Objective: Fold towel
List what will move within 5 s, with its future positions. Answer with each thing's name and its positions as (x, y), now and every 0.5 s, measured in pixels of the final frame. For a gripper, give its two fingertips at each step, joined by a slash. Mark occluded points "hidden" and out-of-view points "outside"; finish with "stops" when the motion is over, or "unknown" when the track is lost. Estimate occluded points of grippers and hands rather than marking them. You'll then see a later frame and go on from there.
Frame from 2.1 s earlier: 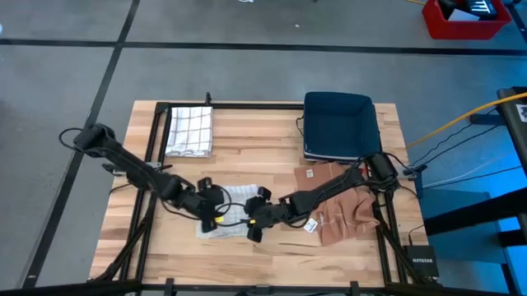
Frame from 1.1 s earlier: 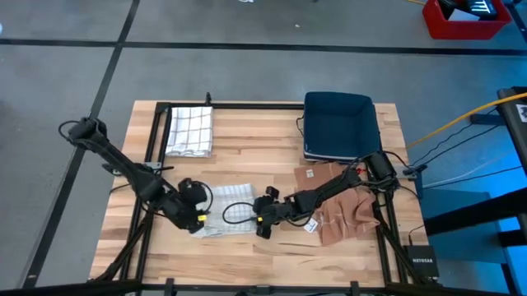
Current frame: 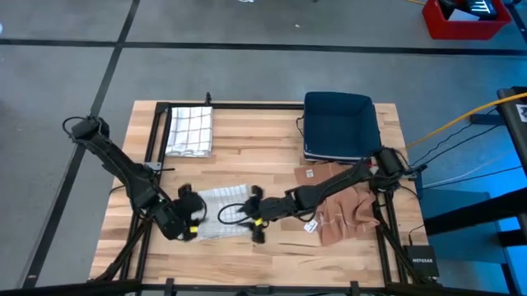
robot's left gripper: (206, 210)/(208, 222) (203, 187)/(208, 196) (199, 184)/(205, 191) (201, 185)/(207, 193) (201, 186)/(207, 193) (208, 189)/(212, 198) (214, 184)/(216, 195) (225, 181)/(226, 190) (229, 194)/(228, 202) (230, 201)/(229, 206) (230, 204)/(230, 205)
robot's right gripper: (236, 225)/(237, 213) (207, 233)/(207, 221) (206, 245)/(206, 233) (199, 236)/(200, 224) (201, 248)/(201, 236) (212, 233)/(210, 220) (254, 201)/(255, 189) (257, 211)/(260, 201) (250, 213)/(253, 204) (248, 208)/(251, 198) (252, 207)/(255, 197)

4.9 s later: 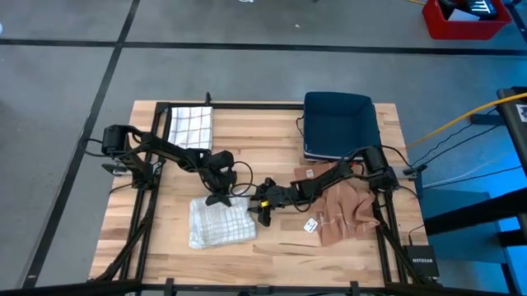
white checked towel: (221, 220) (227, 198) (218, 173) (208, 148) (198, 123) (197, 119) (194, 121) (191, 124) (190, 127) stops
robot's left gripper: (230, 206)/(229, 206) (231, 183)/(231, 184) (223, 146)/(223, 147) (210, 119)/(210, 120) (195, 110)/(196, 111) (198, 105)/(198, 105) (188, 109)/(189, 109) (188, 112)/(190, 112) (186, 108)/(192, 111) (192, 110)/(196, 113) (225, 146)/(225, 152)
robot's right gripper: (249, 208)/(251, 199) (268, 196)/(272, 186) (270, 198)/(275, 188) (270, 200)/(275, 190) (269, 202)/(273, 192) (269, 202)/(273, 192) (269, 202)/(273, 193) (269, 204)/(272, 194) (267, 206)/(270, 196) stops

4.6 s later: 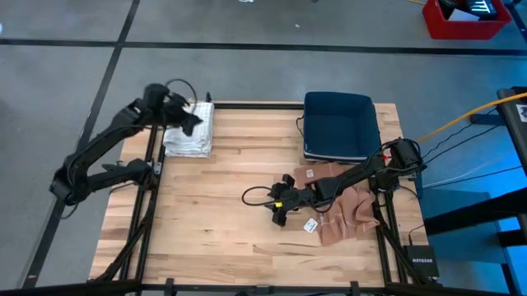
pink towel: (337, 201) (337, 201) (337, 201) (337, 201) (337, 201) (336, 202) (328, 204) (295, 208) (277, 207) stops
robot's left gripper: (198, 117)/(202, 120) (228, 152)/(228, 158) (233, 176)/(233, 184) (231, 186)/(230, 193) (230, 187)/(229, 194) (230, 186)/(229, 193) (230, 184)/(229, 191) (230, 184)/(229, 191) (231, 185)/(230, 192) stops
robot's right gripper: (265, 206)/(268, 196) (264, 206)/(266, 195) (262, 207)/(264, 197) (261, 202)/(263, 190) (304, 214)/(307, 203) (303, 209)/(307, 198) (290, 208)/(290, 208) (254, 206)/(254, 205) (236, 204)/(237, 199) (254, 204)/(257, 190) (270, 215)/(273, 204)

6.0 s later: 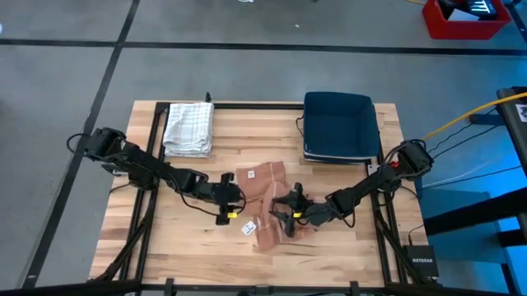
pink towel: (274, 206) (274, 206) (270, 200) (255, 191) (241, 190) (239, 189) (239, 189) (239, 188) (241, 179) (250, 151) (253, 149)
robot's left gripper: (243, 201)/(242, 208) (241, 201)/(240, 209) (251, 199)/(251, 199) (242, 173)/(242, 173) (234, 162)/(234, 162) (228, 142)/(228, 143) (228, 143)/(228, 143) (228, 143)/(228, 143) (224, 135)/(225, 135) (198, 97)/(199, 97) (207, 133)/(207, 134)
robot's right gripper: (269, 212)/(272, 201) (269, 212)/(272, 201) (268, 214)/(271, 203) (263, 209)/(264, 196) (259, 190)/(259, 177) (282, 217)/(282, 205) (255, 232)/(256, 220) (249, 232)/(248, 221) (262, 202)/(262, 201) (312, 129)/(313, 129) (324, 101)/(325, 100)

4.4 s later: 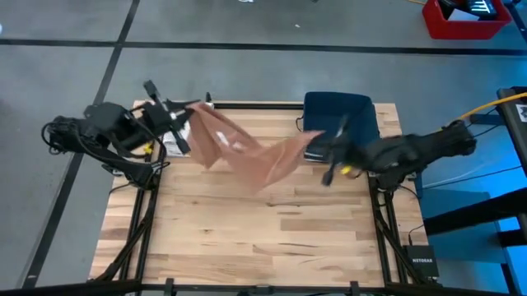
pink towel: (249, 152) (253, 146) (249, 161) (242, 177) (238, 186) (238, 197) (240, 203) (243, 209) (244, 210) (240, 213) (240, 220)
robot's left gripper: (203, 102)/(203, 103) (207, 125)/(208, 125) (201, 143)/(201, 143) (201, 186)/(201, 186) (225, 244)/(225, 245) (238, 250)/(238, 250) (262, 264)/(262, 265) (257, 251)/(256, 259) (244, 201)/(245, 209) (229, 184)/(233, 190) (219, 188)/(223, 193)
robot's right gripper: (303, 144)/(304, 143) (324, 101)/(324, 101) (308, 122)/(308, 121) (284, 130)/(284, 130) (272, 109)/(273, 108) (287, 129)/(291, 122) (308, 173)/(312, 158) (288, 207)/(291, 193) (278, 206)/(282, 194) (283, 222)/(287, 210) (297, 246)/(301, 234)

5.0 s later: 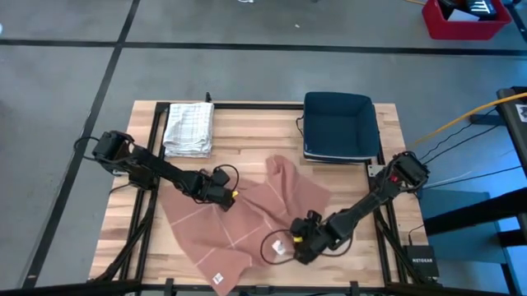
pink towel: (240, 220) (246, 224) (247, 223) (250, 223) (251, 223) (252, 224) (253, 224) (252, 223) (251, 222) (249, 220) (247, 218)
robot's left gripper: (219, 188)/(223, 193) (250, 186)/(252, 193) (250, 183)/(252, 190) (230, 161)/(235, 166) (244, 170)/(247, 176) (230, 196)/(233, 202) (229, 210)/(232, 216) (229, 211)/(232, 217) (248, 188)/(250, 195) (235, 182)/(239, 188) (227, 191)/(229, 198)
robot's right gripper: (297, 246)/(301, 234) (282, 221)/(288, 208) (287, 224)/(293, 212) (298, 242)/(304, 231) (291, 222)/(297, 210) (287, 193)/(294, 182) (272, 178)/(278, 168) (273, 198)/(276, 186) (286, 225)/(289, 212) (284, 230)/(287, 217) (284, 213)/(290, 202)

